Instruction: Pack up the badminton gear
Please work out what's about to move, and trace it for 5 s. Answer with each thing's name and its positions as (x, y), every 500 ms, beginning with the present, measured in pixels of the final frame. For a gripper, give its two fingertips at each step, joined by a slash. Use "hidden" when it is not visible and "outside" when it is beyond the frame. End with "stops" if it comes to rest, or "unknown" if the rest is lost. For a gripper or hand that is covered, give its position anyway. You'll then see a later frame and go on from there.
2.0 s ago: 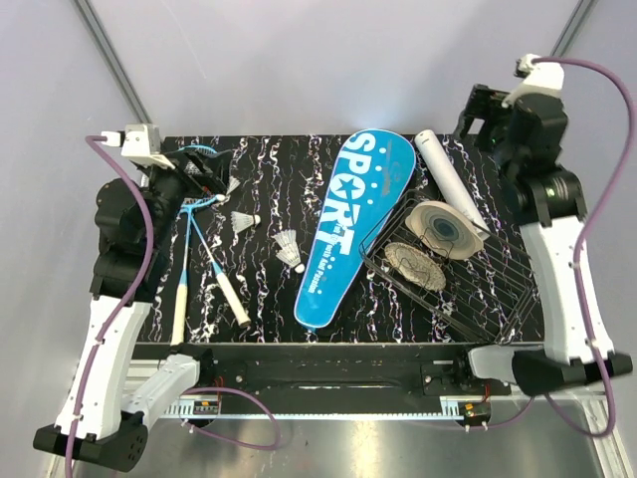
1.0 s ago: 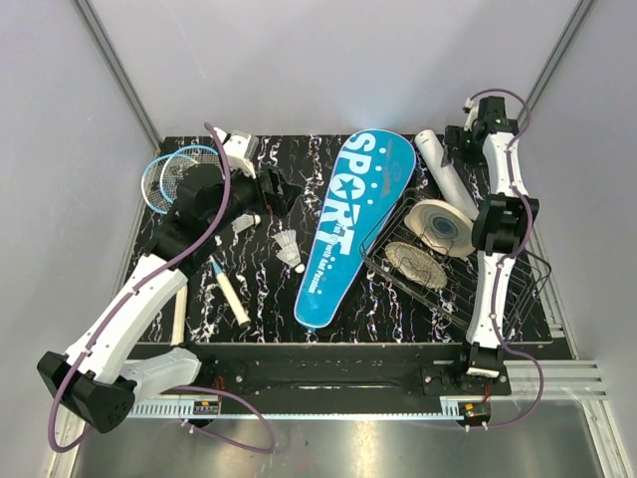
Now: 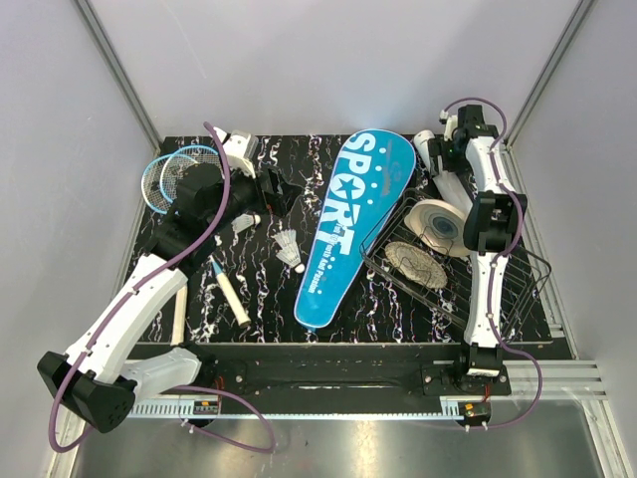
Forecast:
white shuttlecock tube: (452, 185) (453, 182) (464, 153) (446, 133) (396, 128) (349, 181) (349, 224) (349, 244) (348, 250) (347, 254) (357, 269)
clear plastic tube lid: (422, 135) (427, 130) (446, 88) (420, 58) (357, 52) (309, 103) (300, 155) (295, 180) (295, 188) (299, 194) (294, 221)
robot's left gripper: (268, 176)/(301, 186) (269, 176)/(301, 187) (269, 176)/(301, 187) (267, 176)/(300, 185) (242, 168)/(273, 166) (166, 157)/(199, 163) (264, 168)/(284, 174) (284, 188)/(293, 192) (299, 192)/(300, 193) (302, 200)/(302, 200) (297, 224)/(297, 224)
robot's right gripper: (431, 176)/(456, 174) (433, 179)/(453, 177) (450, 146)/(473, 143) (443, 125)/(468, 120) (369, 121)/(392, 102) (337, 194)/(349, 175) (337, 246)/(346, 229) (335, 254)/(344, 236) (335, 260)/(344, 242) (334, 264)/(344, 246) (323, 270)/(338, 247)

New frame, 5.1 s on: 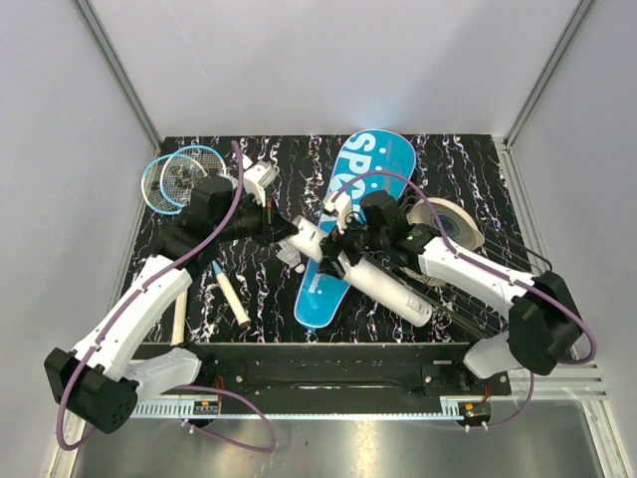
white shuttlecock tube: (359, 271) (358, 271) (367, 274) (372, 275) (370, 271) (370, 273) (370, 273) (372, 275) (376, 282) stops
clear plastic tube lid: (294, 225) (292, 225) (268, 244) (251, 266) (256, 289) stops
white shuttlecock: hidden hidden hidden (244, 221) (244, 221) (244, 221) (244, 221) (252, 221) (275, 221) (302, 240) (316, 243)
robot's left gripper: (298, 228)/(298, 228) (295, 230)/(295, 230) (263, 213)/(263, 213) (262, 274)/(262, 274) (242, 260)/(266, 252) (231, 232)/(241, 217) (238, 219)/(244, 210) (248, 216)/(248, 216) (274, 216)/(274, 216) (306, 242)/(306, 242) (317, 237)/(327, 248)
robot's right gripper: (317, 268)/(333, 245) (303, 259)/(316, 238) (319, 261)/(333, 239) (320, 252)/(335, 230) (321, 253)/(335, 230) (322, 255)/(336, 233) (322, 256)/(335, 233) (319, 256)/(333, 234) (322, 271)/(332, 248) stops

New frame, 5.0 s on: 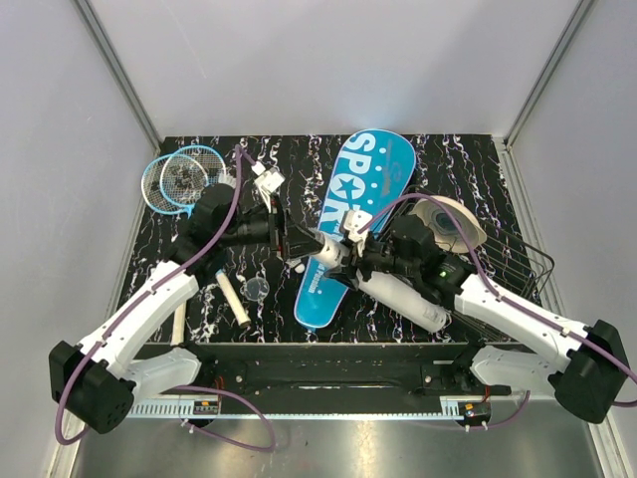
white shuttlecock: (227, 186) (227, 186) hidden (227, 186) (227, 186) (227, 188) (229, 189) hidden (255, 184) (252, 184) (251, 193)
robot's left gripper: (317, 236)/(327, 247) (327, 247)/(334, 262) (279, 210)/(299, 215) (206, 160)/(234, 144) (209, 180)/(238, 177) (215, 188)/(240, 185) (223, 194)/(237, 192) (242, 213)/(262, 196) (237, 146)/(259, 138) (249, 159)/(266, 152) (250, 179)/(267, 173)

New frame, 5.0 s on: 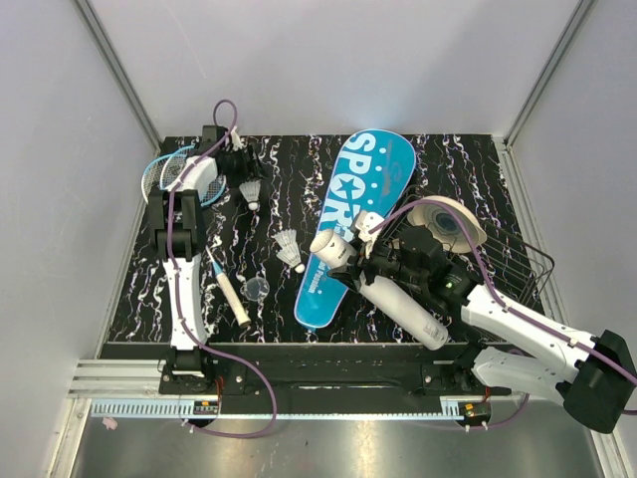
white shuttlecock tube: (379, 289) (377, 291) (377, 291) (374, 289) (374, 286) (370, 279) stops
white shuttlecock: (251, 194) (249, 199) (251, 203) (255, 186) (298, 209) (308, 223) hidden hidden hidden hidden hidden
robot's left gripper: (249, 182)/(267, 176) (246, 190)/(259, 186) (251, 202)/(253, 201) (265, 171)/(265, 171) (300, 209)/(300, 209) (319, 231)/(319, 231) (323, 232)/(329, 240) (320, 226)/(328, 239) (338, 239)/(343, 253) (304, 212)/(317, 224) (264, 209)/(280, 208)

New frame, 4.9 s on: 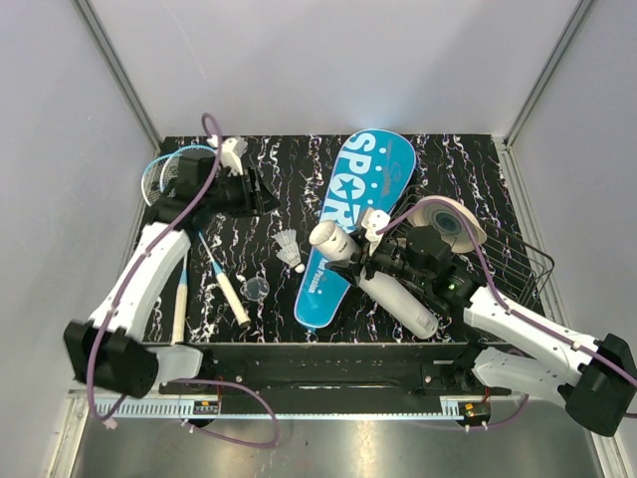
white shuttlecock: (287, 242) (287, 242) (287, 242) (288, 246) (286, 244) (284, 225) (295, 198) (311, 211) (316, 223) (320, 227) (321, 229)
white shuttlecock: (291, 259) (291, 259) (291, 259) (291, 263) (287, 260) (285, 242) (289, 219) (278, 206) hidden hidden hidden
robot's left gripper: (264, 204)/(280, 203) (275, 234)/(286, 232) (284, 244)/(294, 243) (292, 249)/(296, 249) (289, 250)/(289, 250) (286, 214)/(286, 214) (294, 186)/(294, 186) (308, 197)/(308, 197) (320, 216)/(320, 216) (323, 215)/(328, 217) (334, 224)/(338, 226)

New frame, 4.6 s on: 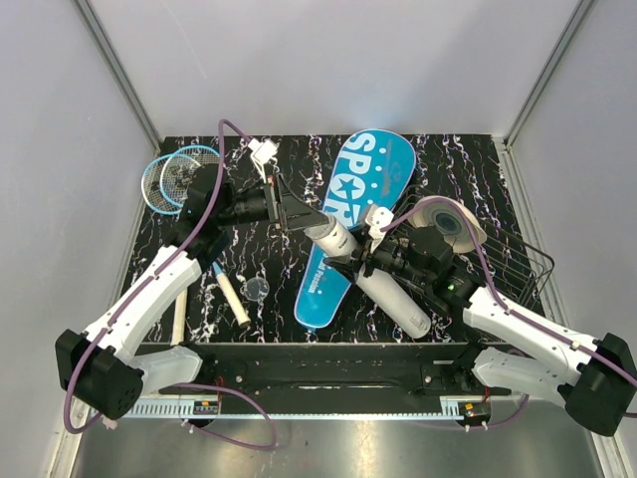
white shuttlecock: hidden hidden hidden (270, 199) (270, 199) (271, 206) (272, 217) (268, 219) (281, 202) (297, 207) (306, 221)
robot's left gripper: (323, 215)/(329, 216) (337, 226)/(341, 229) (318, 212)/(325, 216) (268, 164)/(291, 161) (272, 173)/(293, 171) (269, 198)/(287, 195) (268, 209)/(283, 205) (275, 219)/(276, 219) (276, 182)/(276, 182) (307, 209)/(307, 209) (306, 217)/(306, 217)

